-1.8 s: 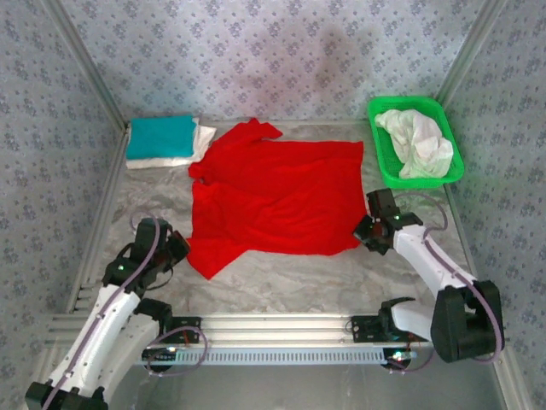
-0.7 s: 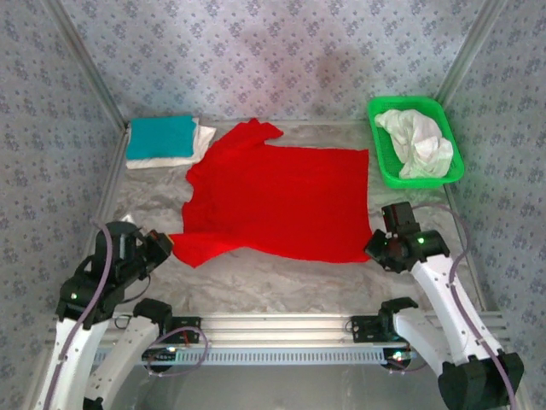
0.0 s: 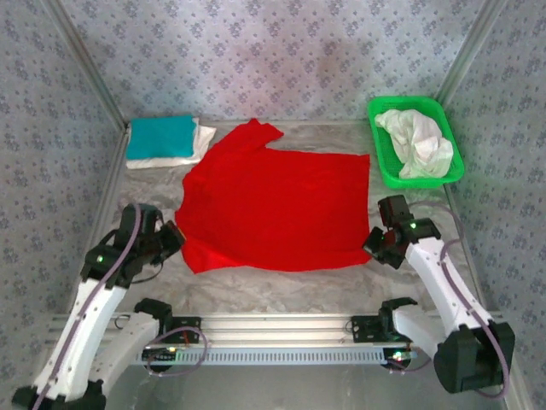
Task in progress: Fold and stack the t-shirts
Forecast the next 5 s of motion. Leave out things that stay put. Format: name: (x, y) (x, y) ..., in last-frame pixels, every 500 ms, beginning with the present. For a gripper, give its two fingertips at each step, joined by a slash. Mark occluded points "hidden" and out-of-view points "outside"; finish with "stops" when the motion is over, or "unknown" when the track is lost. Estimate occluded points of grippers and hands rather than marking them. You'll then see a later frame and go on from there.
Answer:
red t-shirt: (269, 205) (270, 199) (270, 195) stops
robot's left gripper: (180, 238)/(180, 237) (178, 215)/(178, 215) (181, 200)/(181, 200) (188, 187)/(188, 187) (192, 179)/(192, 179) (188, 161)/(200, 159) (191, 190)/(205, 186) (203, 211)/(219, 206) (212, 210)/(214, 210) (213, 199)/(214, 199) (211, 203)/(212, 203)
robot's right gripper: (372, 254)/(373, 254) (370, 238)/(371, 238) (369, 230)/(370, 230) (368, 228)/(368, 228) (368, 227)/(368, 228) (368, 196)/(374, 200) (349, 201)/(350, 201) (333, 196)/(334, 196) stops

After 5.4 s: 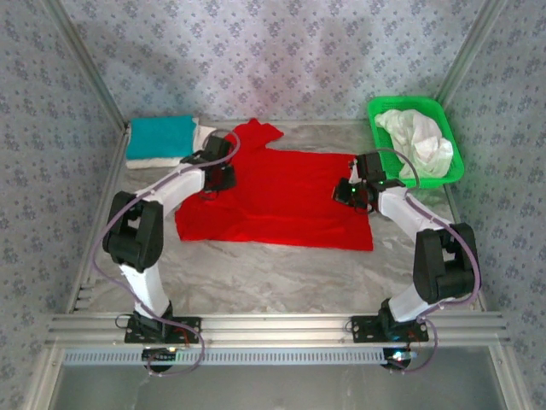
red t-shirt: (270, 192) (270, 192) (270, 192) (270, 192) (270, 192) (270, 192) (270, 192) (270, 193) (271, 197) (273, 206) (276, 219)
robot's left gripper: (225, 183)/(225, 183) (240, 168)/(248, 168) (210, 179)/(228, 176) (223, 193)/(226, 193) (234, 179)/(234, 179) (235, 170)/(249, 171) (196, 200)/(199, 199) (194, 227)/(196, 226) (192, 231)/(194, 230) (193, 260)/(196, 258) (182, 225)/(194, 219)
robot's right gripper: (336, 195)/(336, 195) (334, 195)/(336, 196) (332, 199)/(335, 200) (331, 199)/(334, 200) (331, 199)/(335, 201) (331, 199)/(335, 201) (328, 203)/(328, 204) (333, 226)/(333, 226) (339, 221)/(339, 222) (341, 245)/(342, 246) (349, 219)/(350, 220)

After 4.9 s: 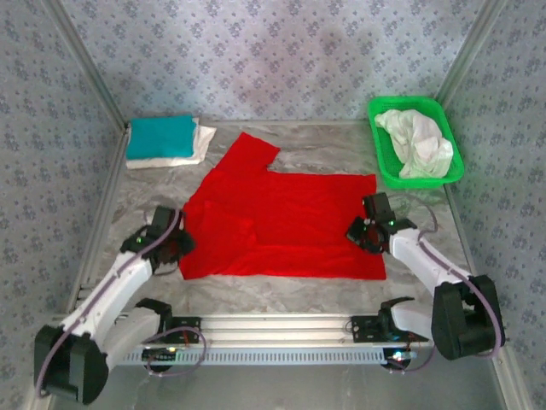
robot's left gripper: (181, 247)/(189, 242) (224, 120)/(239, 120) (238, 124)/(251, 124) (229, 136)/(244, 133) (232, 136)/(245, 129) (236, 137)/(246, 133) (243, 140)/(248, 138) (248, 139)/(248, 139) (240, 125)/(240, 125) (246, 130)/(247, 130) (238, 168)/(240, 168)
robot's right gripper: (352, 237)/(353, 237) (326, 165)/(332, 167) (324, 171)/(330, 172) (320, 174)/(325, 176) (321, 172)/(326, 174) (322, 169)/(327, 171) (326, 171)/(331, 173) (329, 173)/(334, 175) (329, 175)/(334, 177) (324, 171)/(329, 173) (322, 182)/(322, 182)

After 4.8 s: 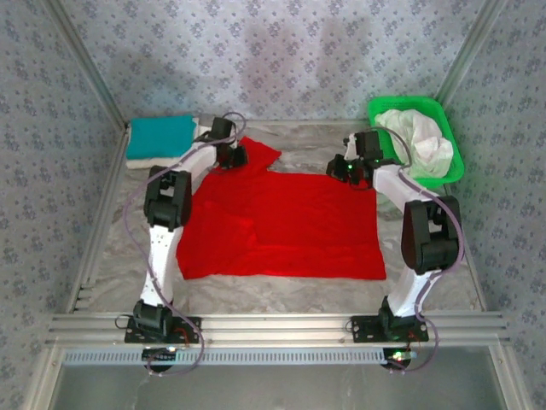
robot's left gripper: (243, 162)/(245, 162) (236, 179)/(237, 179) (232, 194)/(234, 193) (228, 169)/(238, 167) (226, 140)/(241, 138) (230, 148)/(244, 146) (240, 148)/(246, 147) (243, 149)/(250, 148) (245, 149)/(245, 149) (241, 125)/(241, 125) (219, 123)/(219, 123)
robot's right gripper: (327, 171)/(328, 171) (319, 189)/(320, 189) (321, 203)/(322, 203) (322, 196)/(322, 196) (324, 194)/(324, 194) (325, 191)/(326, 192) (330, 194)/(331, 194) (333, 193)/(333, 193) (336, 192)/(336, 193) (347, 157)/(353, 159) (345, 160)/(353, 162)

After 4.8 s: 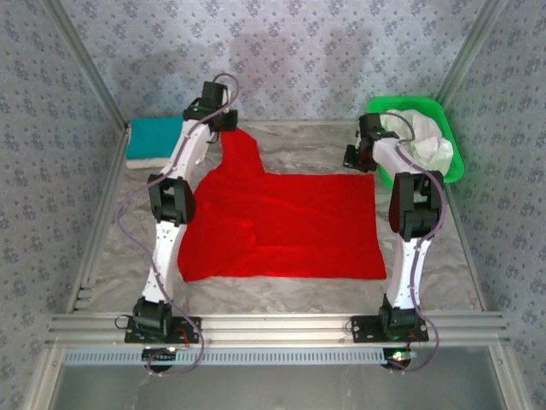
red t-shirt: (274, 219) (271, 217) (269, 215) (266, 213) (266, 212) (267, 206) (270, 200) (272, 207) (272, 215) stops
robot's left gripper: (230, 123)/(230, 123) (208, 119)/(208, 119) (209, 118)/(209, 118) (211, 117)/(211, 117) (212, 114)/(212, 114) (218, 103)/(218, 103) (210, 127)/(210, 127) (212, 150)/(212, 150) (201, 172)/(201, 172) (198, 181)/(199, 181) (198, 194)/(198, 194)
robot's right gripper: (348, 164)/(355, 166) (345, 159)/(354, 161) (347, 160)/(357, 162) (348, 155)/(360, 158) (350, 158)/(351, 158) (352, 135)/(352, 135) (363, 132)/(363, 132) (360, 147)/(361, 148) (365, 150)/(366, 150) (369, 160)/(369, 160) (371, 169)/(371, 169)

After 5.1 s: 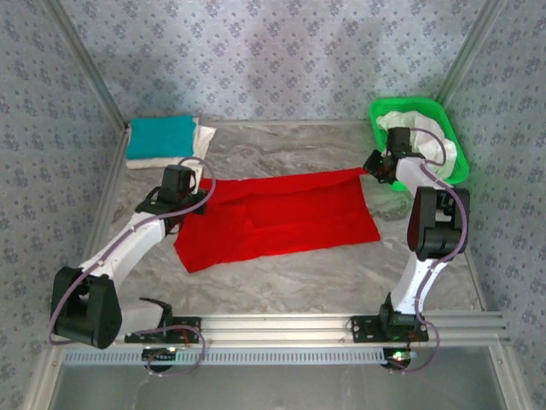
robot's left gripper: (198, 195)/(198, 195) (196, 196)/(196, 196) (197, 205)/(197, 205) (197, 207)/(197, 207) (183, 203)/(202, 204) (200, 188)/(218, 189) (197, 190)/(214, 189) (195, 194)/(211, 193) (202, 195)/(202, 195) (205, 197)/(206, 197) (207, 214)/(207, 214)
robot's right gripper: (371, 169)/(372, 169) (373, 171)/(374, 172) (372, 184)/(373, 184) (372, 191)/(373, 191) (373, 187)/(377, 190) (345, 183)/(345, 183) (346, 191)/(346, 192) stops

